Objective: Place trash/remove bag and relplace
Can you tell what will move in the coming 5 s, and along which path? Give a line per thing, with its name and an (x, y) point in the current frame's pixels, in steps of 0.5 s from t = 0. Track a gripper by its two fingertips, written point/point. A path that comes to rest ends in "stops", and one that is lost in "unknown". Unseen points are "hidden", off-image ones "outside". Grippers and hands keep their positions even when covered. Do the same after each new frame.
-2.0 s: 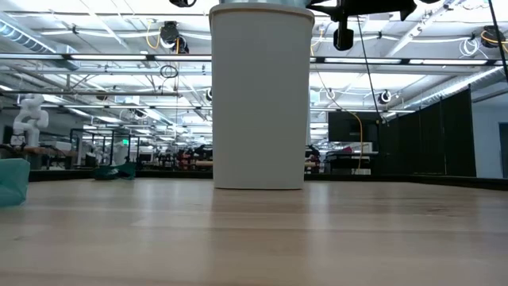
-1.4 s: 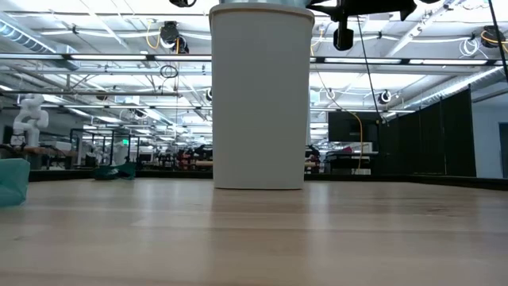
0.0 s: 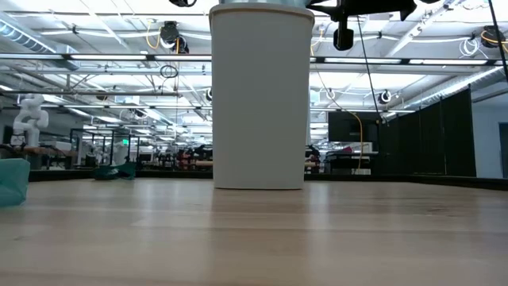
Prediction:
robot's right gripper: (303, 5)/(303, 5) (303, 5)/(303, 5) (303, 6)/(303, 6) (303, 7)/(303, 7) (303, 6)/(303, 6) outside outside outside outside outside outside

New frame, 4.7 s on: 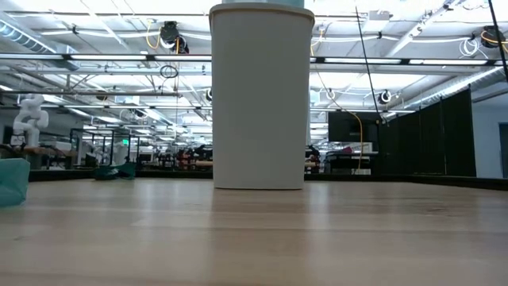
light blue trash bag: (264, 2) (272, 3) (279, 3) stops

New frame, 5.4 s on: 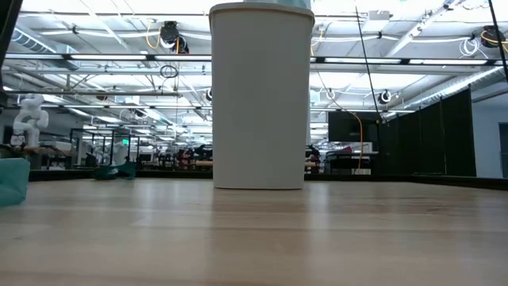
light blue trash bag: (279, 3) (280, 3) (280, 3) (280, 3) (278, 3) (275, 2) (267, 2) (257, 2) (246, 2) stops

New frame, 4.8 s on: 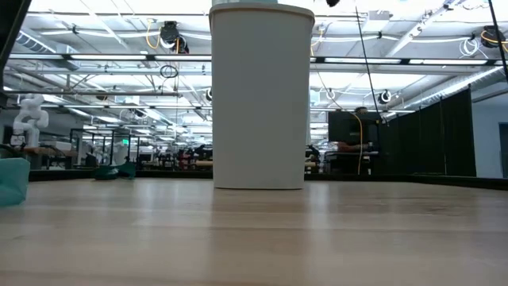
light blue trash bag: (244, 2) (248, 2) (248, 2) (248, 2) (251, 2) (251, 2) (246, 2) (242, 2) (245, 2) (253, 2) (255, 2)

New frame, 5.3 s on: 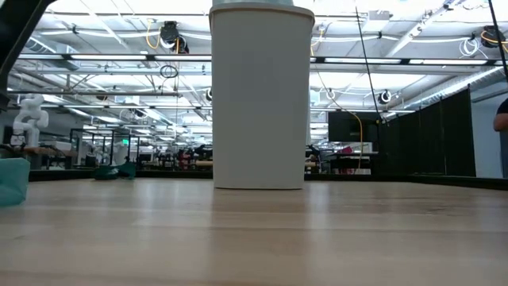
light blue trash bag: (252, 2) (247, 2) (240, 2) stops

